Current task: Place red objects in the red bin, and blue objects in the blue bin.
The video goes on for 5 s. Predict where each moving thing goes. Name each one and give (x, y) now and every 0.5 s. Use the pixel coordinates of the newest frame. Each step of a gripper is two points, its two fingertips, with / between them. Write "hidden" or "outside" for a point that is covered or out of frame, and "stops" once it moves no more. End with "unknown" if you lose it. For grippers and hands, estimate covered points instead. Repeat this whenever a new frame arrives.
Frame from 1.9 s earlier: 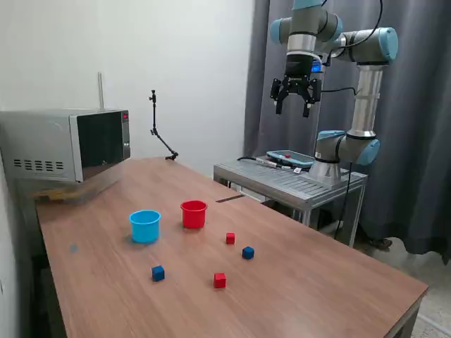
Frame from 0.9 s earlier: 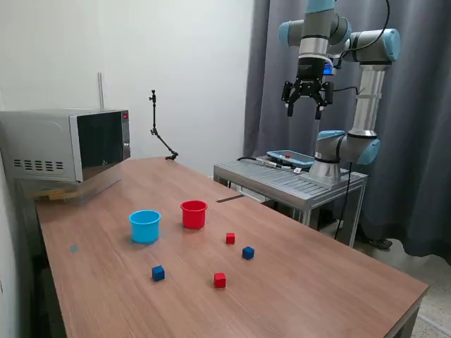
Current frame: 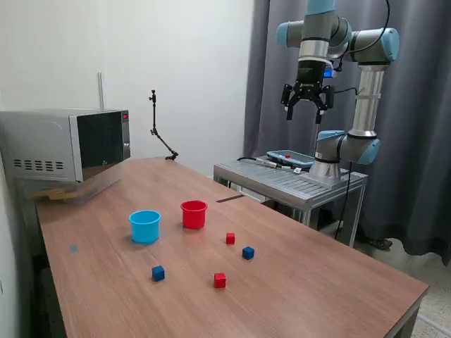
black two-finger gripper: (289, 119)/(318, 123) (285, 118)/(314, 122) (275, 120)/(303, 126) (257, 126)/(286, 133) (245, 139)/(273, 148) (233, 152)/(260, 163) (214, 174)/(241, 187) (195, 194)/(220, 210) (180, 208)/(203, 225) (166, 220)/(186, 239) (162, 232)/(179, 252)

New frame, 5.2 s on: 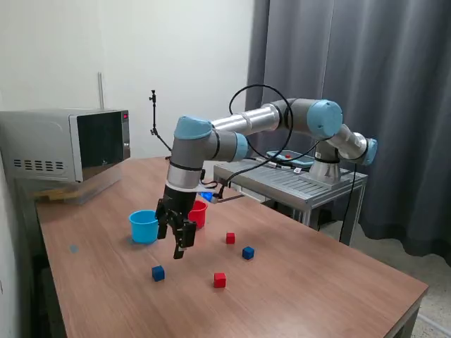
blue cube: (158, 273) (158, 273) (158, 273) (158, 273) (158, 273) (158, 273) (158, 273) (158, 273) (158, 273) (154, 262) (149, 242)
black two-finger gripper: (161, 237)/(178, 258) (157, 240)/(171, 261) (159, 253)/(172, 273) (161, 256)/(175, 276) (162, 258)/(175, 278) (160, 257)/(173, 277) (156, 256)/(170, 275) (153, 256)/(168, 275) (154, 258)/(168, 275) (152, 250)/(163, 264) (147, 234)/(155, 244)

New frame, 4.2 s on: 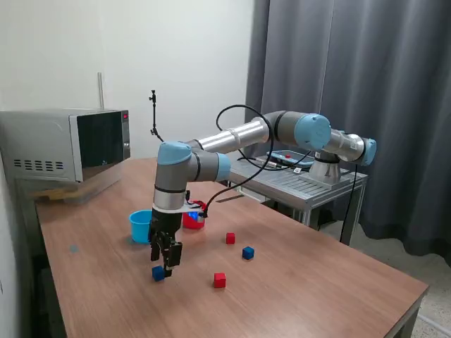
blue cube: (158, 273) (152, 254) (147, 234) (141, 215) (148, 206) (150, 214) hidden hidden hidden hidden hidden
black two-finger gripper: (155, 259)/(168, 275) (150, 243)/(160, 256) (145, 228)/(152, 236) (140, 212)/(144, 217) (148, 204)/(152, 208) (155, 200)/(158, 207) (156, 193)/(160, 205) (170, 190)/(178, 205) (201, 189)/(212, 204) (228, 193)/(243, 208) (243, 205)/(261, 220)

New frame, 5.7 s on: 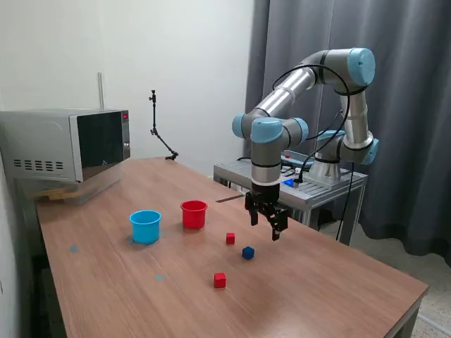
black two-finger gripper: (254, 224)/(276, 239) (249, 235)/(272, 249) (244, 239)/(268, 252) (236, 238)/(260, 251) (234, 240)/(258, 253) (236, 242)/(260, 254) (239, 244)/(263, 255) (243, 246)/(268, 256) (245, 247)/(269, 257) (244, 247)/(268, 257) (241, 246)/(266, 257)

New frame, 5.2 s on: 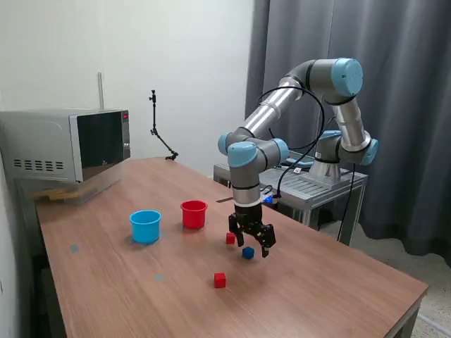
blue cube: (248, 253) (248, 253) (248, 253) (243, 249) (233, 243) (208, 224) (183, 205) (172, 195) (167, 195) (164, 199) (159, 202)
black two-finger gripper: (240, 245)/(265, 256) (239, 245)/(264, 256) (245, 249)/(259, 256) (239, 245)/(250, 252) (230, 239)/(237, 245) (206, 220)/(212, 226) (182, 202)/(186, 208) (171, 192)/(175, 198) (167, 192)/(171, 198) (163, 195)/(167, 202) (158, 198)/(162, 205)

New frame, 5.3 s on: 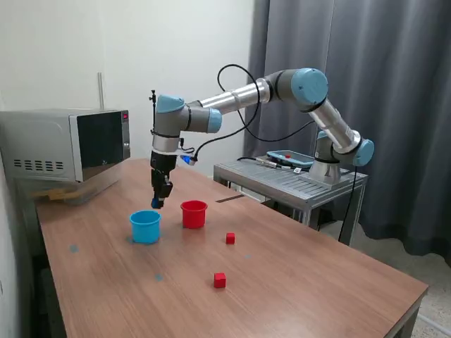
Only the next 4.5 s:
black two-finger gripper: (156, 200)/(159, 206) (154, 203)/(159, 212) (162, 207)/(171, 217) (186, 210)/(201, 222) (209, 213)/(230, 228) (225, 229)/(249, 245) (226, 244)/(249, 263) (218, 257)/(238, 279) (219, 265)/(236, 287) (218, 268)/(235, 291)

